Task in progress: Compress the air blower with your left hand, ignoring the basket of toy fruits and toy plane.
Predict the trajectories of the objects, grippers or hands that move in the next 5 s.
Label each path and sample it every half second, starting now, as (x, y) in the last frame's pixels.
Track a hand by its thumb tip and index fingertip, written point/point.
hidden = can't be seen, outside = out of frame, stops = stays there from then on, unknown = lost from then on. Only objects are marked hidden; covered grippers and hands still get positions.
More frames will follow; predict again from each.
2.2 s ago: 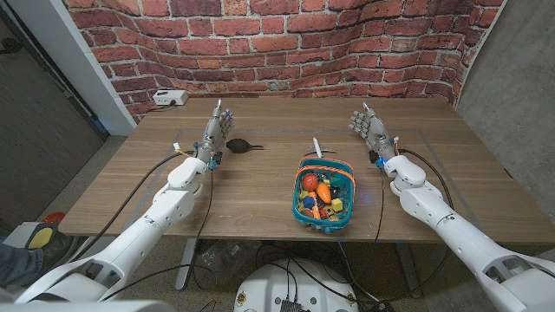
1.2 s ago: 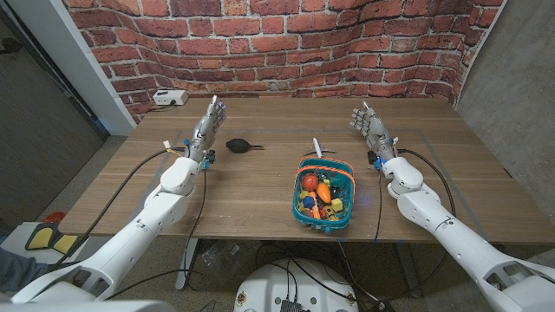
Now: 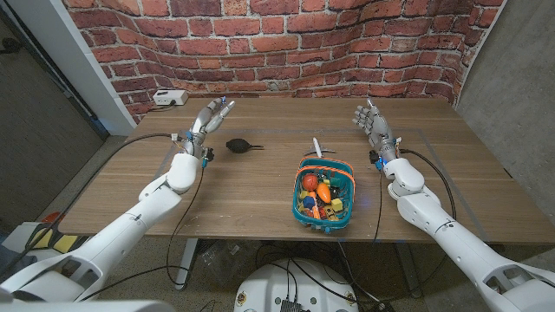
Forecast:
left robot hand: (233, 102)/(224, 98) (237, 107)/(223, 99) (240, 114)/(225, 103) (240, 121)/(230, 107) (239, 128)/(235, 111) (239, 135)/(239, 114) (240, 140)/(240, 119) (239, 145)/(241, 123) (239, 148)/(242, 127) (241, 151)/(244, 132) (241, 153)/(246, 137)

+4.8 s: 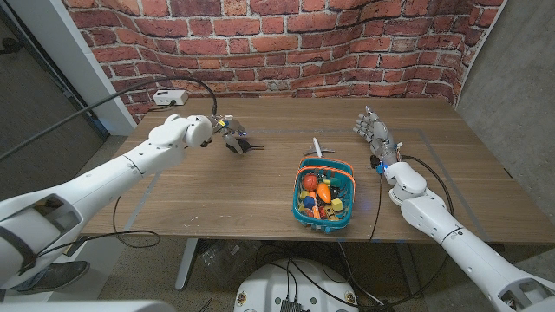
black rubber air blower: (242, 146) (242, 146) (242, 145) (242, 145) (242, 144) (242, 142) (242, 137) (241, 130) (240, 123) stops
left robot hand: (241, 153)/(245, 136) (241, 153)/(248, 138) (240, 153)/(248, 140) (240, 154)/(248, 142) (240, 154)/(248, 143) (240, 151)/(248, 141) (239, 145)/(247, 135) (238, 138)/(246, 127) (237, 132)/(245, 120) stops

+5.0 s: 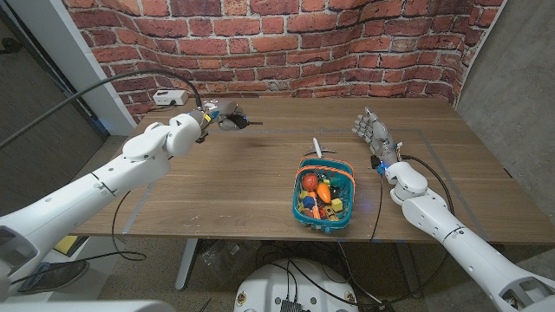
black rubber air blower: (240, 121) (240, 120) (241, 121) (242, 122) (243, 122) (243, 123) (243, 124) (243, 125) (250, 129) (269, 136) (272, 137)
left robot hand: (237, 128)/(246, 120) (236, 127)/(245, 120) (237, 126)/(247, 122) (238, 126)/(247, 122) (240, 128)/(247, 120) (240, 130)/(246, 119) (241, 132)/(245, 119) (244, 134)/(243, 119) (245, 135)/(243, 122) (243, 136)/(246, 129) (244, 138)/(249, 131)

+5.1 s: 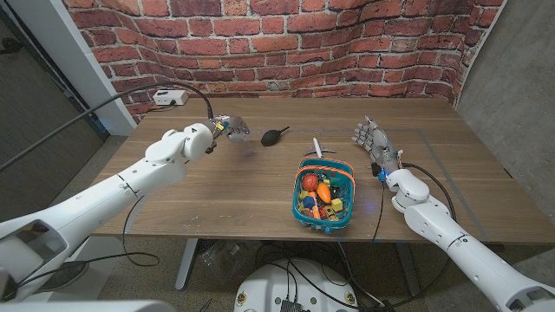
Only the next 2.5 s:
left robot hand: (245, 139)/(249, 132) (254, 135)/(251, 127) (254, 121)/(247, 117) (244, 109)/(240, 110) (236, 101)/(237, 109) (233, 101)/(238, 111)
right robot hand: (366, 116)/(359, 125) (367, 117)/(359, 126) (368, 115)/(360, 123) (371, 110)/(362, 118) (377, 106)/(364, 114) (380, 105)/(365, 113)

